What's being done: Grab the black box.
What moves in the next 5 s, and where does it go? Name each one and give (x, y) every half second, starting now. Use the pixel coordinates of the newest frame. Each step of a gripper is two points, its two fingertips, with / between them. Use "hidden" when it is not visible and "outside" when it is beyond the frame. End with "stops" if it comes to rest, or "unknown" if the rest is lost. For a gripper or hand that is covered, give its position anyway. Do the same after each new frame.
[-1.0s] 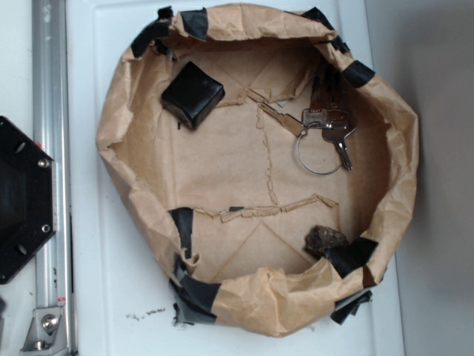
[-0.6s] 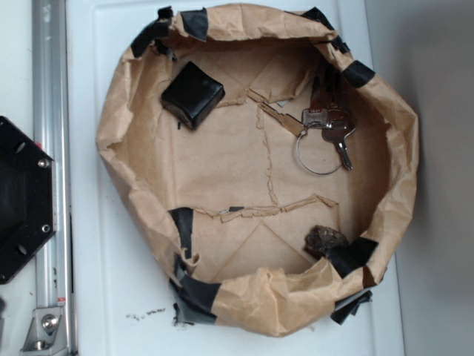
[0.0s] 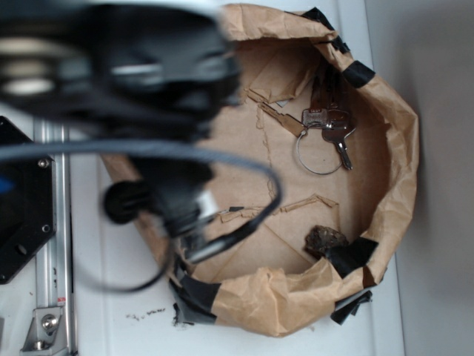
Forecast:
black robot gripper: (118, 122)/(204, 100) (191, 103)/(264, 65) (221, 103)/(290, 62) (226, 108)/(293, 67) (210, 111)/(276, 71) (170, 121)/(236, 81) (163, 120)/(227, 82) (164, 117)/(226, 80) (163, 115)/(221, 80) (170, 110)/(214, 82) (185, 107)/(225, 80)

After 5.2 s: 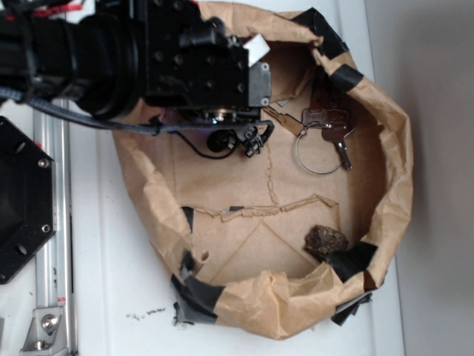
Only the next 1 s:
black robot gripper: (191, 106)/(231, 79) (184, 113)/(226, 89) (188, 121)/(234, 106)

